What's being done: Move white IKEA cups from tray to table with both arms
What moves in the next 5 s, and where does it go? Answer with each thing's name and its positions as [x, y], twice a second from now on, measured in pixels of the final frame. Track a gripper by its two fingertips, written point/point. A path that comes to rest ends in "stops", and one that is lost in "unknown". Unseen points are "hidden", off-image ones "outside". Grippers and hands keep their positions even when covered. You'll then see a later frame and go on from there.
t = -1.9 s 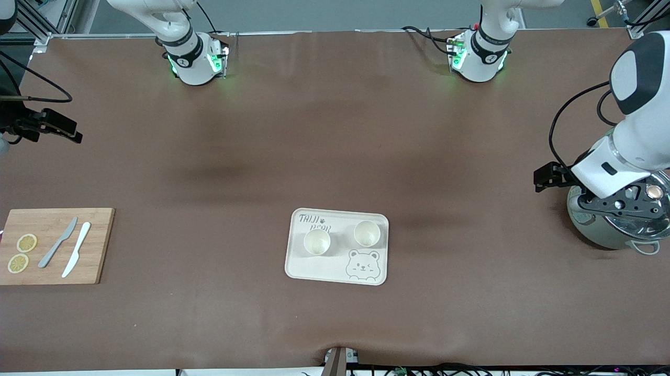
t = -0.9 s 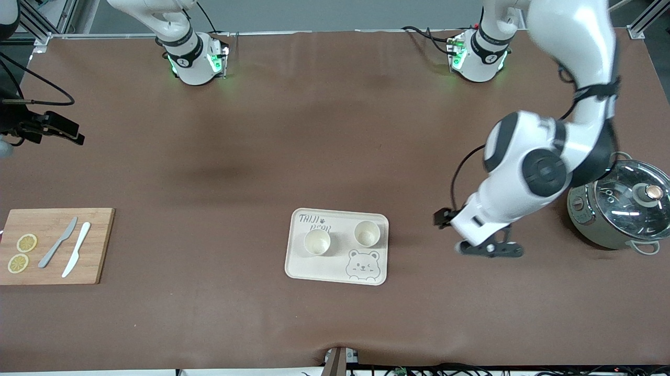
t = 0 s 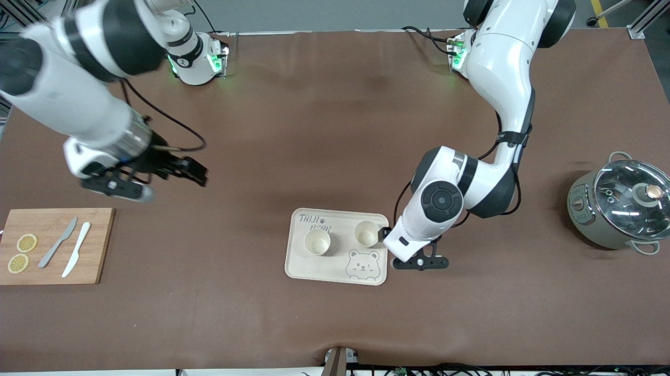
white cup: [366, 233] [366, 233] [366, 233] hidden hidden hidden hidden hidden [399, 243] [439, 243] [475, 234]
robot's left gripper: [388, 241]/[420, 240] [385, 240]/[416, 237] [370, 232]/[400, 229] [363, 231]/[392, 228] [366, 236]/[395, 234] [368, 239]/[397, 236] [381, 241]/[394, 240] [385, 243]/[389, 243] [404, 248]/[407, 248] [452, 246]/[456, 246] [487, 238]/[491, 239]
robot's right gripper: [167, 175]/[202, 181] [238, 207]/[269, 217] [274, 227]/[303, 236] [279, 229]/[307, 237] [291, 234]/[319, 241] [294, 233]/[321, 239] [295, 234]/[321, 240] [296, 236]/[322, 242] [306, 239]/[313, 241] stops

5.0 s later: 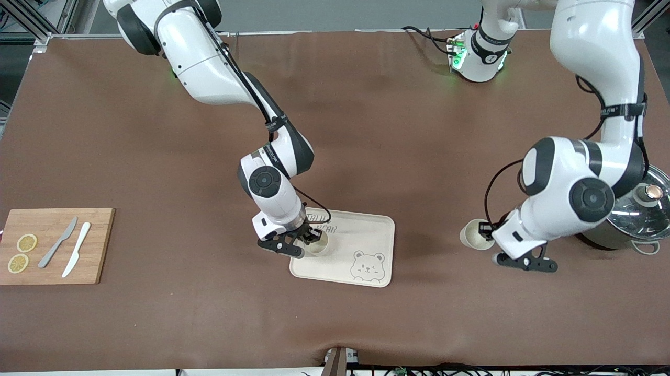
white cup: [316, 242] [312, 240] [307, 238] [303, 238] [297, 240] [293, 241] [292, 241] [270, 234] [181, 232] [176, 241] [171, 250]
white cup: [476, 234] [472, 207] [468, 205] stops
robot's left gripper: [487, 238]/[491, 238] [483, 211]/[486, 211] [477, 209]/[480, 210] [474, 209]/[477, 210] [472, 210]/[475, 211] [471, 211]/[478, 212] [464, 211]/[492, 215] [471, 203]/[502, 207] [475, 205]/[508, 209] [477, 201]/[511, 205] [494, 197]/[534, 200]
robot's right gripper: [308, 242]/[309, 243] [303, 240]/[304, 240] [297, 237]/[298, 237] [293, 237]/[294, 238] [288, 240]/[289, 240] [283, 243]/[284, 243] [283, 241]/[284, 241] [261, 233]/[262, 233] [163, 231]/[165, 231] [124, 243]/[126, 242] [152, 256]/[153, 256]

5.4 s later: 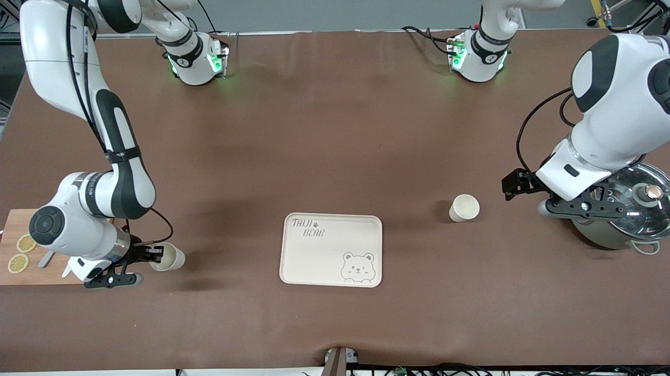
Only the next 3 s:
robot's left gripper: [508, 197]/[549, 200] [543, 190]/[586, 192] [546, 173]/[590, 176] [531, 154]/[574, 161] [535, 150]/[579, 156] [540, 156]/[585, 162] [544, 157]/[589, 163]
robot's right gripper: [158, 261]/[159, 261] [165, 266]/[166, 266] [168, 266]/[169, 266] [154, 269]/[174, 267] [110, 245]/[143, 241] [52, 190]/[89, 186] [35, 130]/[75, 129]

